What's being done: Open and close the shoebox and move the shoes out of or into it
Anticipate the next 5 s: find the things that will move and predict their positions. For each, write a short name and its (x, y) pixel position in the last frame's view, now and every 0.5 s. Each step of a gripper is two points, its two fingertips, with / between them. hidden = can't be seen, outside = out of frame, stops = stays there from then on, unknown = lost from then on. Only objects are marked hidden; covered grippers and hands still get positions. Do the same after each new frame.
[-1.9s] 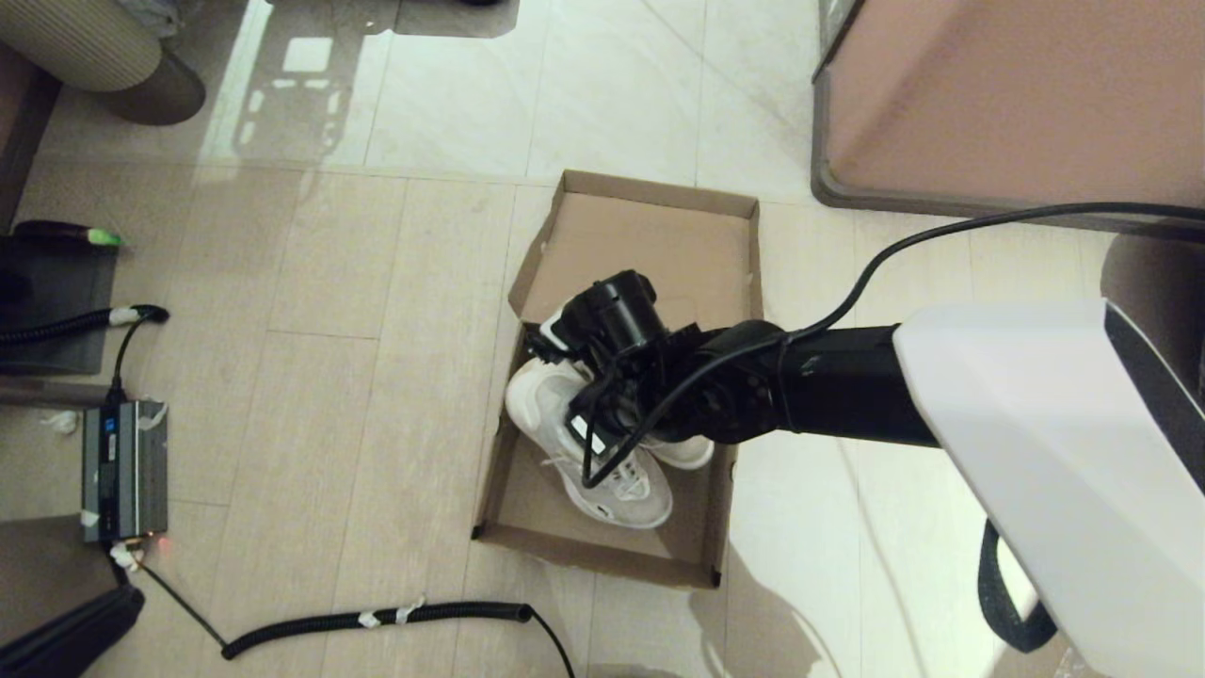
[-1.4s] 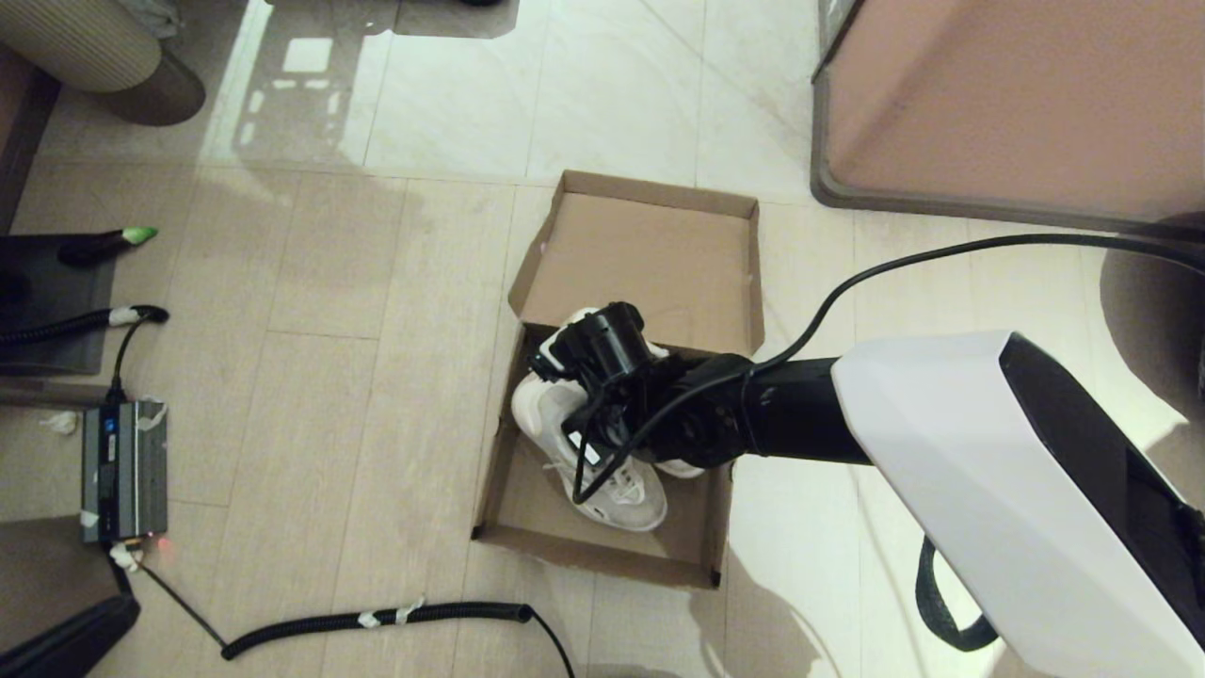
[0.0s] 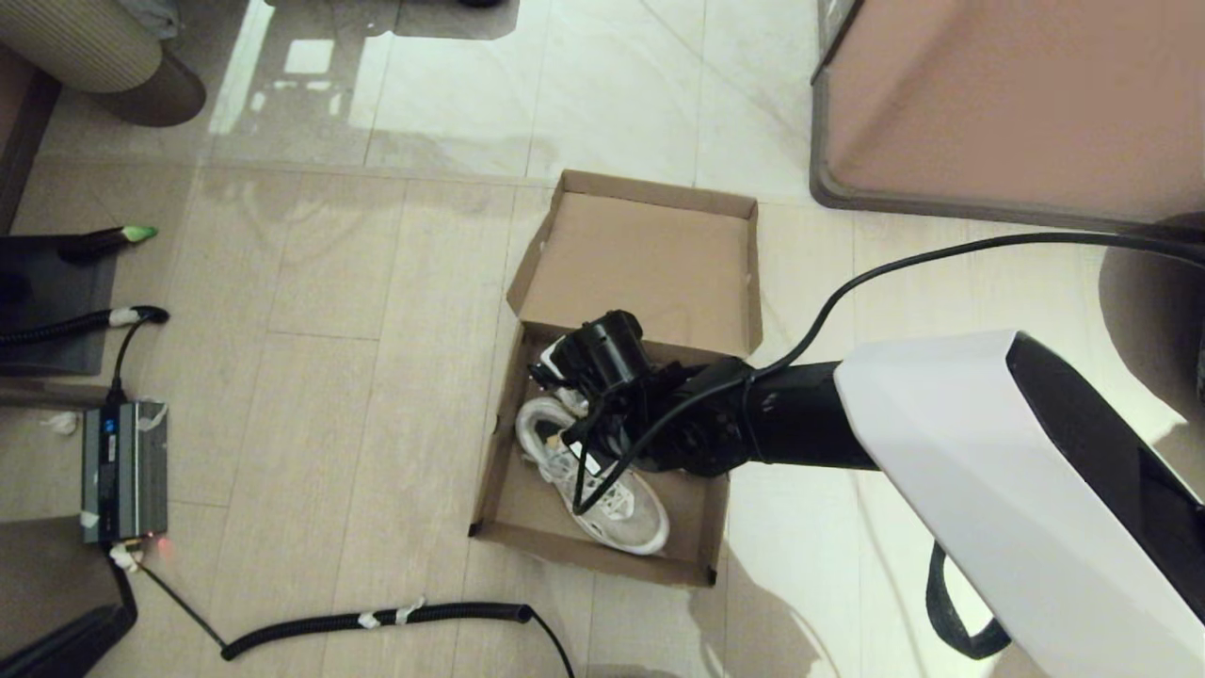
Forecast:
brown cardboard shoebox: (616, 377) (616, 377) (616, 377) (616, 377) (616, 377) (630, 385) (651, 392) stops
white sneaker: (593, 476) (593, 476) (593, 476) (593, 476) (593, 476) (606, 485) (633, 495) stops
white sneaker: (631, 409) (631, 409) (631, 409) (631, 409) (631, 409) (640, 413) (659, 420) stops
robot's left gripper: (112, 603)/(115, 604) (116, 611)/(119, 611) (107, 591)/(111, 592) (136, 478)/(140, 479) (178, 421)/(181, 421) (189, 409)/(192, 408) (198, 411)/(201, 411) (288, 385)/(291, 385) (384, 304)/(386, 303) (438, 262)/(440, 260) (484, 286)/(486, 285)
robot's right gripper: (573, 438)/(623, 397) (596, 451)/(644, 427) (653, 455)/(655, 455) (692, 467)/(695, 467) (698, 492)/(701, 492) (732, 514)/(734, 514) (770, 530)/(773, 530) (737, 469)/(739, 469) (783, 338)/(785, 338) (820, 314)/(822, 315) (797, 299)/(798, 301)

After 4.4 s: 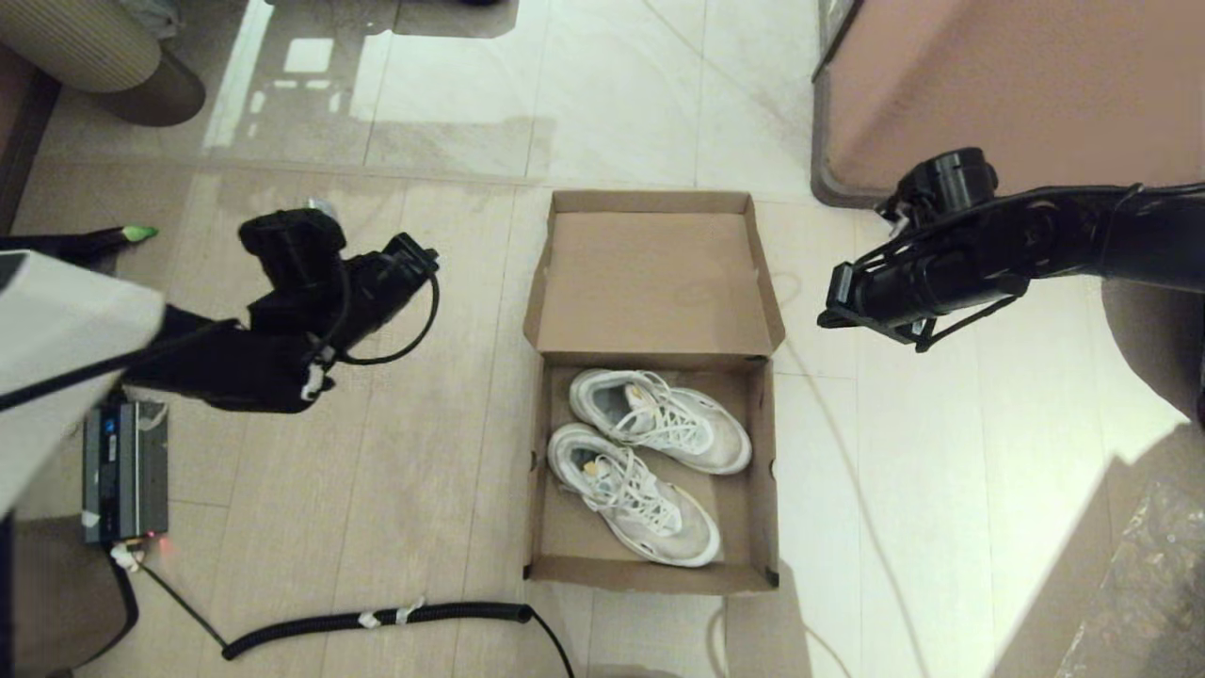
brown cardboard shoebox: (651, 392) (651, 392) (651, 392) (651, 391) (648, 390) (649, 390) (656, 389) (660, 379) (665, 369) (655, 382) (646, 401)
robot's left gripper: (431, 264)/(433, 263) (480, 283)/(481, 282) (487, 290)/(488, 289) (485, 285)/(486, 284) (486, 289)/(488, 288) (516, 283)/(518, 282) (549, 295)/(550, 294) (557, 293)/(558, 292) (553, 273)/(554, 272) (535, 260)/(537, 259) (527, 255)/(528, 254)
robot's right gripper: (818, 316)/(821, 317) (804, 302)/(804, 304) (779, 304)/(779, 306) (762, 300)/(762, 302) (755, 313)/(755, 315) (749, 318)/(749, 320) (750, 316)/(749, 318) (754, 302)/(753, 304) (753, 304)/(753, 306) (751, 321)/(751, 324) (753, 352)/(752, 355)

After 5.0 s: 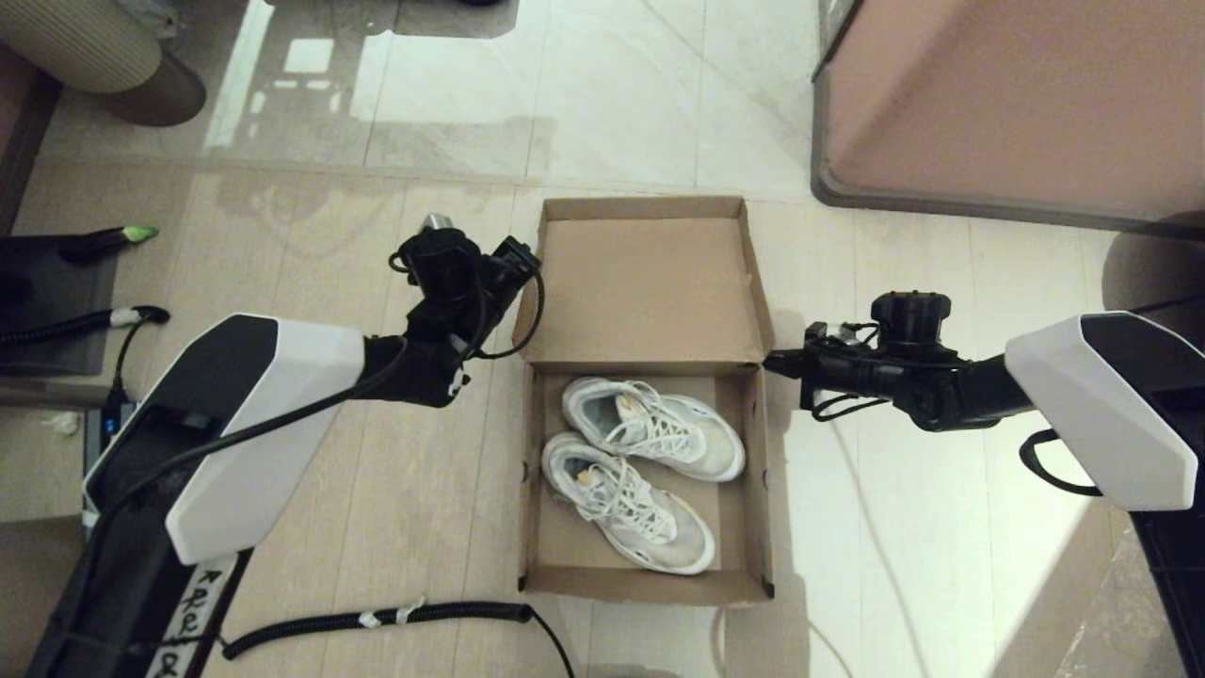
brown cardboard shoebox: (646, 401) (640, 395) (640, 395) (640, 395) (640, 395) (640, 387) (625, 390) (614, 393) (599, 404) (590, 408) (586, 409)
white sneaker: (627, 503) (627, 503) (627, 503) (627, 503) (627, 503) (629, 501) (625, 500) (620, 502) (611, 513) (605, 517) (602, 518)
white sneaker: (653, 428) (648, 424) (648, 424) (648, 424) (647, 423) (646, 421) (636, 417) (628, 416) (614, 426) (607, 430) (604, 431)
robot's left gripper: (527, 255)/(528, 254) (510, 253)/(511, 251) (511, 254)/(512, 253) (526, 267)/(527, 266) (547, 279)/(548, 278) (558, 278)/(559, 277) (540, 215)/(542, 213) (440, 203)/(442, 201) (443, 208)/(444, 206) (420, 266)/(422, 266) (355, 301)/(357, 300)
robot's right gripper: (753, 352)/(752, 355) (762, 334)/(762, 336) (760, 314)/(760, 316) (745, 324)/(745, 326) (741, 315)/(740, 317) (738, 310)/(738, 312) (728, 309)/(727, 311) (718, 317)/(718, 319) (701, 353)/(701, 354) (690, 363)/(691, 364) (691, 361)/(691, 362)

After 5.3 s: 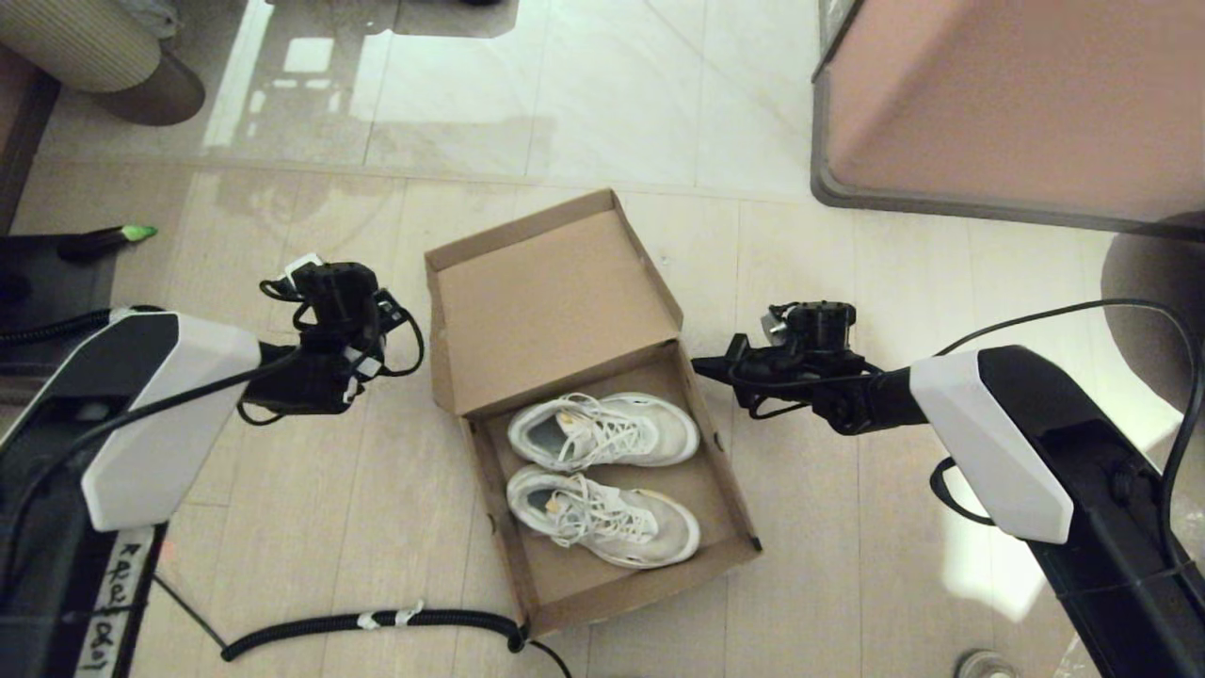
brown cardboard shoebox: (586, 409) (586, 409) (608, 409) (624, 410) (636, 415) (647, 420) (653, 417) (657, 402) (665, 380) (675, 359) (679, 355)
white sneaker: (602, 518) (602, 518) (610, 519) (615, 518) (618, 521) (622, 523) (624, 522) (628, 519) stops
white sneaker: (604, 431) (604, 431) (620, 434) (634, 437) (644, 442) (654, 447) (658, 447) (660, 444) stops
robot's left gripper: (364, 314)/(366, 312) (400, 346)/(402, 345) (440, 350)/(442, 349) (465, 348)/(466, 347) (490, 344)/(491, 343) (514, 347)/(515, 346) (519, 348)/(520, 346) (519, 346)/(521, 345) (523, 339)/(524, 338) (521, 322)/(523, 321) (504, 289)/(506, 287)
robot's right gripper: (692, 360)/(692, 361) (699, 351)/(700, 353) (718, 354)/(719, 355) (754, 345)/(755, 346) (768, 329)/(769, 331) (769, 324)/(770, 325) (764, 321)/(764, 323) (759, 304)/(759, 306) (761, 290)/(761, 292) (778, 272)/(776, 274) (793, 242)/(792, 245)

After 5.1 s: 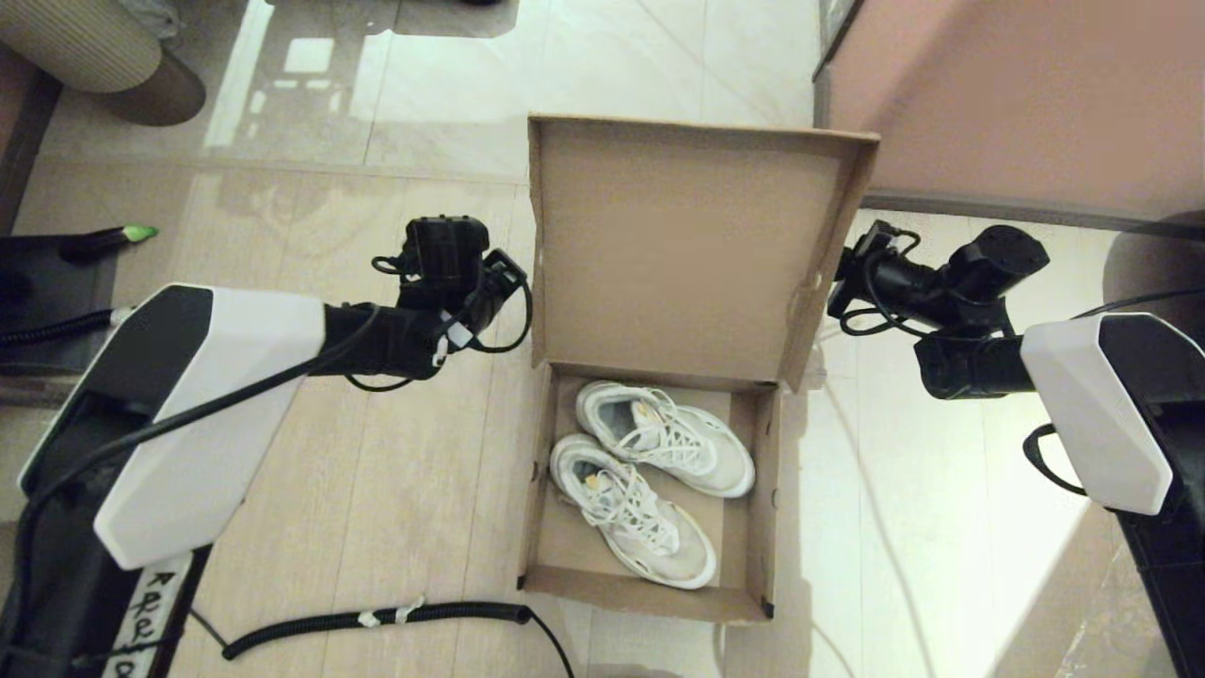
brown cardboard shoebox: (680, 354) (681, 376) (681, 398) (672, 472) (664, 499) stops
robot's left gripper: (502, 283)/(503, 282) (445, 229)/(447, 227) (433, 203)/(435, 201) (484, 185)/(486, 183) (547, 182)/(549, 180) (510, 300)/(512, 299) (314, 601)/(318, 602) outside outside outside outside
robot's right gripper: (794, 238)/(792, 241) (798, 235)/(797, 237) (812, 277)/(811, 280) (821, 396)/(820, 400) (854, 462)/(853, 466) (901, 456)/(898, 459) (1003, 534)/(998, 537) (1023, 485)/(1019, 488) (1027, 478)/(1024, 481) (1036, 496)/(1032, 500) (1003, 549)/(1001, 551)

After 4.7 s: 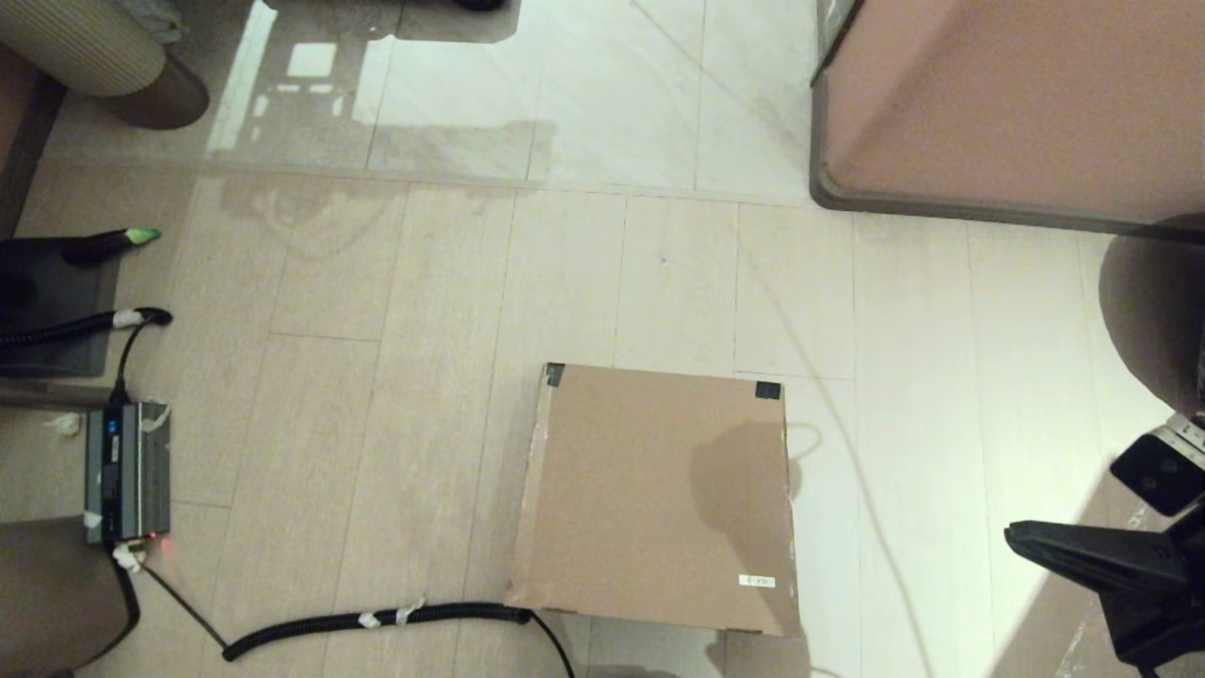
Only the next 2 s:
robot's right gripper: (1021, 529)/(1018, 532) (995, 594)/(995, 596) outside outside outside

